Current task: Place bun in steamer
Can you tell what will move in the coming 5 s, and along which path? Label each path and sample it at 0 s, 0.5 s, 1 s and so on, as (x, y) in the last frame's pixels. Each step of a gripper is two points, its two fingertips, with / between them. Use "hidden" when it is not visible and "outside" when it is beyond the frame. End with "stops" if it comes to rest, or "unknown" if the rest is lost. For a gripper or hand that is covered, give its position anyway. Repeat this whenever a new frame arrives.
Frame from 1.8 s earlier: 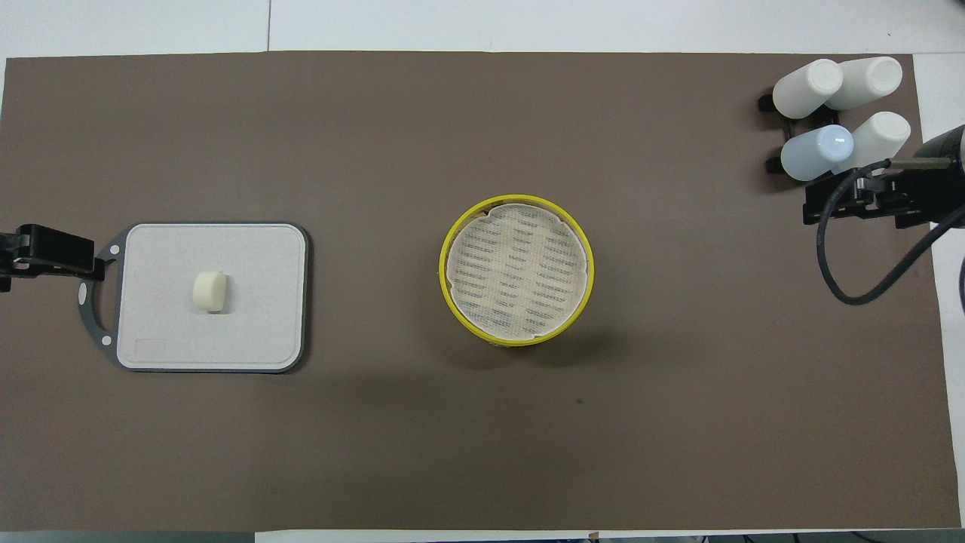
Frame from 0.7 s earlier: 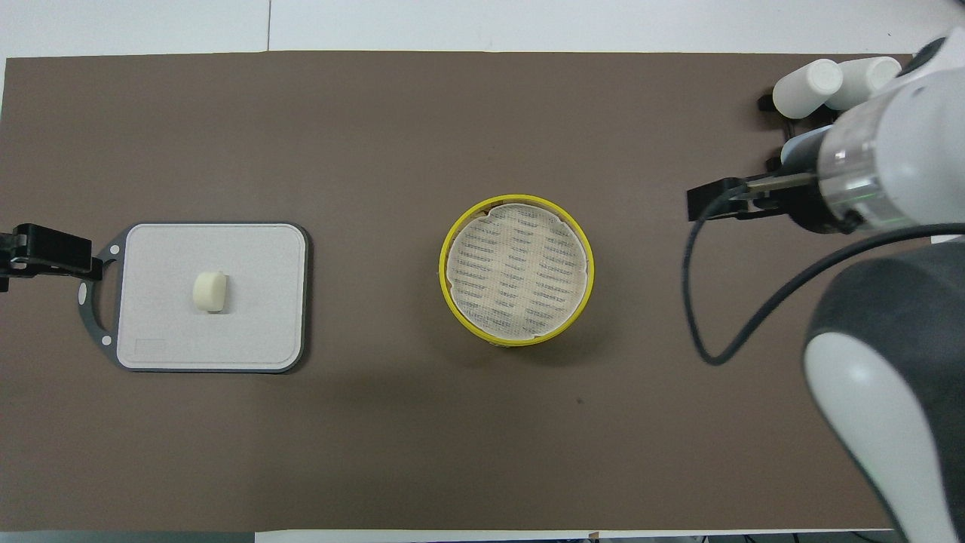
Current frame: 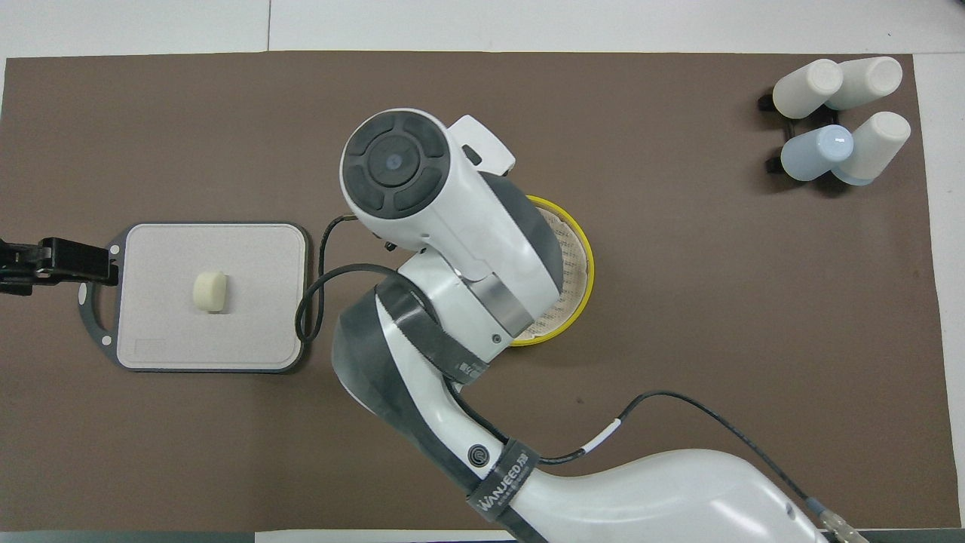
small white bun: (211, 291) (211, 291) (211, 291) (211, 291) (211, 291) (211, 291) (220, 262) (377, 236) hidden hidden (511, 282)
yellow-rimmed woven steamer lid: (517, 270) (517, 270) (517, 270) (517, 270) (547, 260) hidden (803, 178) (799, 184) (793, 187) (792, 187) (740, 185)
robot's left gripper: (123, 293)/(47, 300) (180, 300)/(116, 302) (213, 293)/(156, 292) (231, 292)/(178, 291) (233, 290)/(189, 288) (225, 289)/(204, 288) (235, 253)/(212, 255) (410, 229)/(387, 237) (518, 274)/(497, 279) (524, 277)/(497, 284) (520, 265)/(466, 279)
robot's right gripper: (462, 243)/(399, 245) (473, 265)/(415, 265) (458, 280)/(435, 280) (442, 275)/(437, 275) (493, 244)/(487, 244) (663, 192)/(657, 192) (726, 184)/(720, 185) (721, 192)/(714, 193) (716, 195)/(710, 196) (716, 197)/(710, 198) (685, 194)/(679, 195)

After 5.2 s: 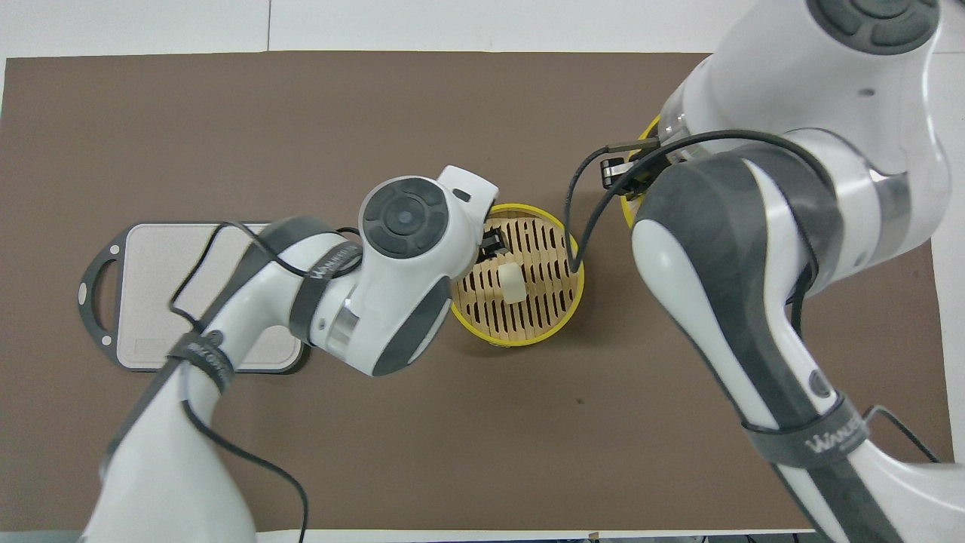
yellow-rimmed woven steamer lid: (712, 184) hidden (509, 254) (516, 266) stops
robot's left gripper: (471, 247)/(414, 268) (224, 215)/(156, 242) (129, 243)/(51, 261) (110, 271)/(30, 282) (117, 290)/(36, 298) (111, 267)/(29, 276) (109, 262)/(26, 271) stops
robot's right gripper: (622, 194)/(615, 195) (460, 242)/(454, 242) (434, 258)/(428, 258) (442, 267)/(437, 267) (443, 270)/(437, 270) (459, 273)/(424, 271) (551, 221)/(484, 207) (728, 180)/(654, 171) (860, 191)/(776, 193) (877, 206)/(791, 213) (940, 211)/(847, 215)

